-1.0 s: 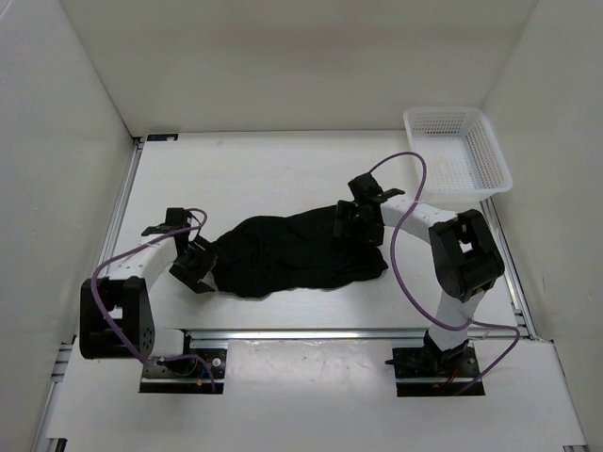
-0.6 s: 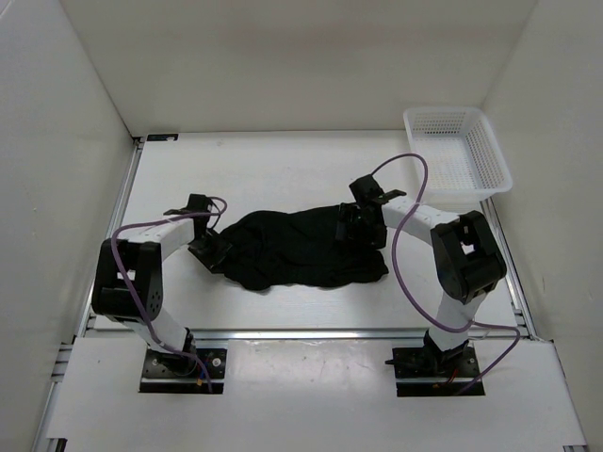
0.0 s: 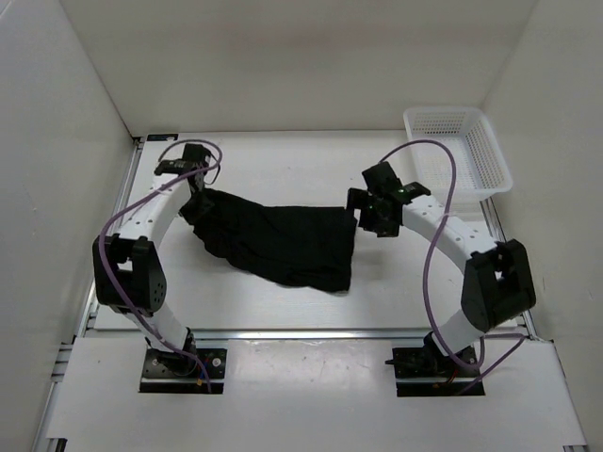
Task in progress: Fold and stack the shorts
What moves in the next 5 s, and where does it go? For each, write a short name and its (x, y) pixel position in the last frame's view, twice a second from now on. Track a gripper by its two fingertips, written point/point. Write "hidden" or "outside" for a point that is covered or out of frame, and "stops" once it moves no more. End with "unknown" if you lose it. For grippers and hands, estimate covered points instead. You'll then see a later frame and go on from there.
black shorts: (281, 242) (272, 241) (296, 247) (298, 246) (298, 246) (298, 246) (304, 245) (323, 242) (326, 242) (318, 241) (301, 234)
robot's left gripper: (196, 224)/(199, 221) (240, 206)/(244, 206) (296, 230)/(321, 237) (238, 197)/(272, 190) (230, 218)/(263, 210) (222, 224)/(254, 215) (222, 227)/(254, 218) (228, 230)/(259, 223) (231, 234)/(263, 228) (232, 237)/(263, 231) (226, 236)/(257, 229)
robot's right gripper: (347, 229)/(377, 234) (374, 214)/(405, 223) (393, 217)/(425, 228) (366, 227)/(397, 230) (305, 233)/(330, 226) (302, 232)/(305, 231) (323, 218)/(323, 218) (350, 223)/(352, 223) (349, 239)/(376, 243) (347, 238)/(347, 238) (326, 219)/(354, 222)

